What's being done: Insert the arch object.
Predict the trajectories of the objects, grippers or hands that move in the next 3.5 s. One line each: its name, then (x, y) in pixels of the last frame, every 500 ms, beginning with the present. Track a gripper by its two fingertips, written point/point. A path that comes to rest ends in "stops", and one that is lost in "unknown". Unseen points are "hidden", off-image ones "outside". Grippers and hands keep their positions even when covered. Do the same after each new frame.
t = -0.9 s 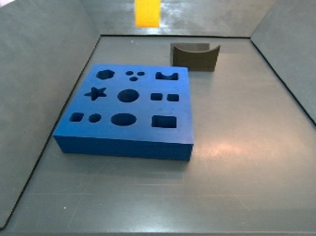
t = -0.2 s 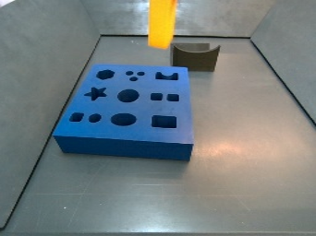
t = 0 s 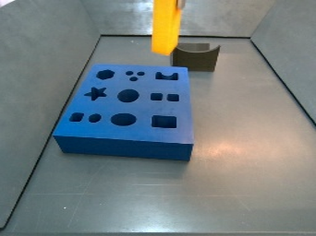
orange arch block: (166, 18) (167, 26) (166, 34) (163, 38) (169, 45) (174, 45) (167, 53) (171, 56)
gripper: (184, 7)/(160, 3) (181, 21)/(162, 15) (175, 32)/(163, 24) (168, 38)/(162, 29) (170, 45)/(169, 36) (173, 45)/(173, 38) (168, 53)/(169, 45) (171, 57)/(172, 49)

